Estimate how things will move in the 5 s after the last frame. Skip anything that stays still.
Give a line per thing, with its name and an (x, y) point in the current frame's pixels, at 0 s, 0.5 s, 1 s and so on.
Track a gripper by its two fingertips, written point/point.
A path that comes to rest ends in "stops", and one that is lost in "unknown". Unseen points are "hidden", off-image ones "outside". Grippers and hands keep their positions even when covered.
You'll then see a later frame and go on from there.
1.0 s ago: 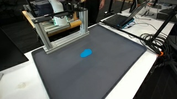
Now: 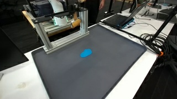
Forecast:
gripper: (66, 6)/(76, 5) (67, 4)/(76, 4) (68, 0)/(78, 0) (71, 1)/(80, 0) (72, 6)/(80, 3) (72, 8)/(80, 5) (71, 8)/(79, 5) (70, 7)/(79, 5) (72, 6)/(82, 3) (76, 3)/(85, 1) (81, 0)/(91, 0)

